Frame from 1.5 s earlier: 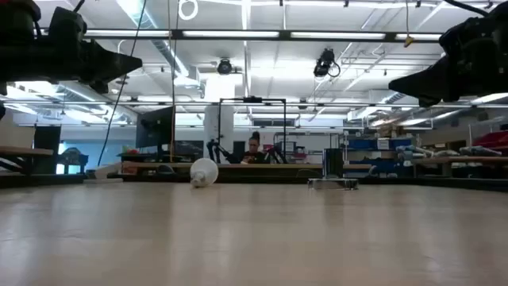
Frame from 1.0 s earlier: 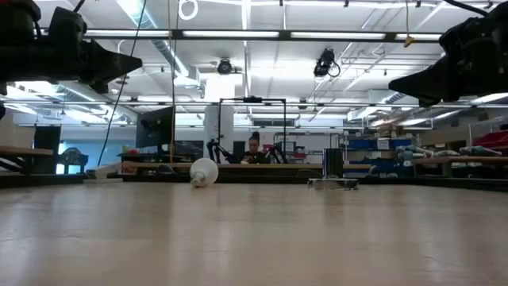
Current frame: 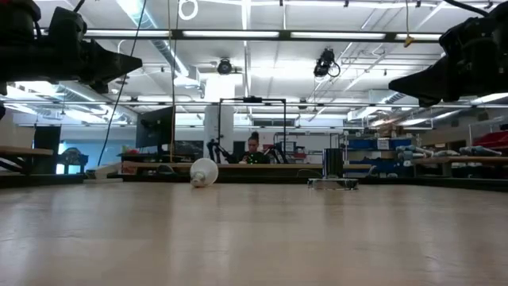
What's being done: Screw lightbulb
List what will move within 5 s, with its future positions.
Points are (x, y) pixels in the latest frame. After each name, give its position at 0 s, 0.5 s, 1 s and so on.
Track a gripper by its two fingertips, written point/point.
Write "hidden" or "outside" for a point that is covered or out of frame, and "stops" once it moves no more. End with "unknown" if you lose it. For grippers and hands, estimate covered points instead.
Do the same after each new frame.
robot's left gripper: (142, 65)/(142, 64) (137, 37)/(137, 36) (134, 30)/(134, 28) (136, 21)/(135, 19) (159, 53)/(158, 48) (178, 63)/(178, 58) (201, 81)/(201, 76) (227, 102)/(229, 94) (233, 120)/(236, 112) (239, 145)/(244, 137) (241, 172)/(249, 169)

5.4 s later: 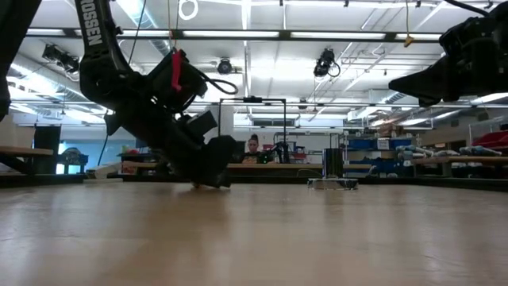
white lightbulb: (204, 172) (201, 173) (200, 173) (205, 173) (215, 173) (224, 173) (227, 173) (226, 166) (232, 131) (254, 82) (269, 52)
robot's left gripper: (220, 185)/(229, 185) (200, 173)/(209, 175) (178, 173)/(188, 176) (180, 173)/(197, 174) (189, 174)/(206, 176) (205, 185)/(220, 187) (207, 183)/(219, 185) (208, 182)/(215, 183) (215, 139)/(221, 138) (242, 89)/(246, 85) (251, 69)/(254, 64)
robot's right gripper: (390, 86)/(388, 87) (390, 86)/(388, 87) (390, 85)/(388, 87) (390, 85)/(388, 87) (390, 85)/(388, 87) (390, 85)/(388, 87) (390, 85)/(388, 87) (390, 85)/(388, 87) (390, 85)/(388, 87) (390, 85)/(388, 87) (389, 61)/(388, 63)

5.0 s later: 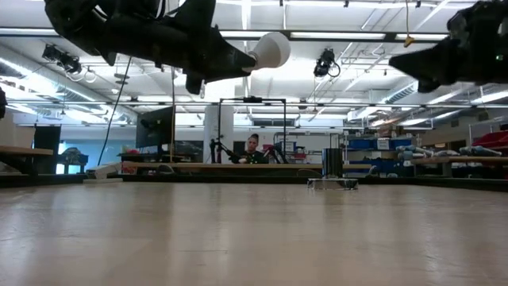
white lightbulb: (269, 52) (271, 33) (268, 0) hidden hidden hidden hidden hidden hidden (295, 20) (319, 57)
robot's left gripper: (251, 69)/(254, 64) (254, 52)/(257, 45) (256, 10)/(256, 1) (255, 15)/(256, 8) (253, 2)/outside (253, 3)/outside (254, 6)/outside (254, 15)/(256, 5) (255, 31)/(257, 23) (254, 40)/(257, 32) (254, 41)/(257, 34)
robot's right gripper: (389, 61)/(388, 63) (395, 30)/(393, 34) (388, 11)/(378, 26) outside/(323, 11) outside/(262, 0) outside outside outside outside (286, 15)/(291, 28) (312, 61)/(317, 70)

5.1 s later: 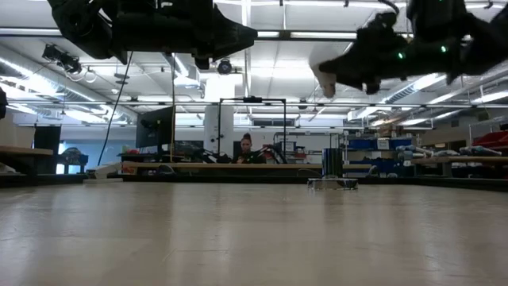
white lightbulb: (325, 67) (333, 96) (321, 111) (303, 121) (288, 126) (289, 92) (296, 36) (295, 16) (302, 34) (312, 68) (312, 102)
chrome lamp socket with round base: (333, 172) (333, 172) (326, 171) (316, 171) (308, 171) stops
robot's left gripper: (254, 41)/(257, 35) (254, 42)/(257, 35) (253, 45)/(257, 38) (253, 45)/(257, 39) (253, 46)/(257, 40) (252, 48)/(256, 42) (255, 12)/outside (268, 4)/outside (270, 22)/(271, 12) (266, 37)/(268, 28) (265, 38)/(268, 29)
robot's right gripper: (320, 70)/(326, 78) (326, 98)/(334, 106) (316, 122)/(326, 127) (308, 136)/(317, 140) (285, 136)/(294, 140) (278, 113)/(285, 119) (295, 24)/(295, 37) (288, 6)/(287, 25) (286, 25)/(289, 39) (307, 87)/(313, 94) (295, 114)/(302, 120)

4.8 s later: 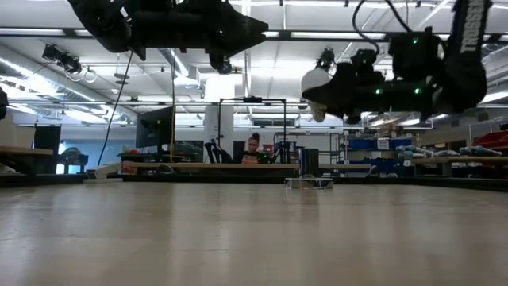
white lightbulb: (317, 91) (306, 118) (302, 122) (298, 127) (295, 130) (295, 130) (294, 130) (294, 130) (294, 131) (294, 132) (301, 132)
robot's left gripper: (265, 37)/(268, 28) (265, 38)/(268, 30) (265, 39)/(268, 30) (265, 39)/(268, 30) (265, 39)/(268, 31) (265, 40)/(268, 31) (262, 55)/(265, 48) (260, 68)/(263, 62) (249, 78)/(252, 72) (247, 84)/(249, 79) (247, 85)/(249, 79)
robot's right gripper: (302, 97)/(308, 104) (292, 123)/(300, 128) (284, 142)/(292, 146) (280, 139)/(289, 143) (279, 139)/(290, 145) (290, 131)/(301, 139) (298, 99)/(308, 107) (287, 72)/(296, 79) (279, 102)/(285, 106) (284, 116)/(290, 116) (293, 124)/(299, 124)

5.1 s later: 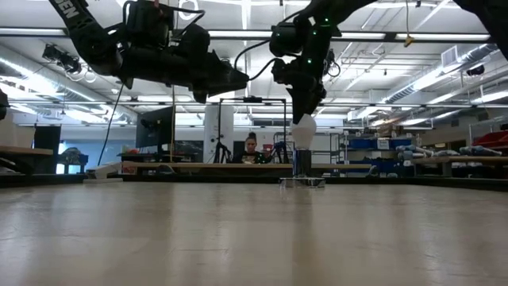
white lightbulb: (303, 132) (304, 131) (303, 130) (301, 128) (300, 127) (348, 159) (379, 172) (393, 173) (399, 174) (406, 174) (419, 171)
robot's left gripper: (247, 85)/(249, 79) (246, 86)/(249, 81) (246, 87)/(248, 82) (245, 90)/(248, 85) (244, 92)/(247, 88) (244, 93)/(247, 89) (243, 98)/(246, 93) stops
robot's right gripper: (296, 123)/(302, 124) (296, 122)/(301, 122) (298, 121)/(301, 121) (300, 118)/(304, 119) (290, 116)/(296, 117) (288, 103)/(292, 104) (329, 96)/(329, 102) (366, 139)/(368, 144) (379, 184)/(379, 181) (375, 182)/(374, 181) (368, 158)/(367, 158)

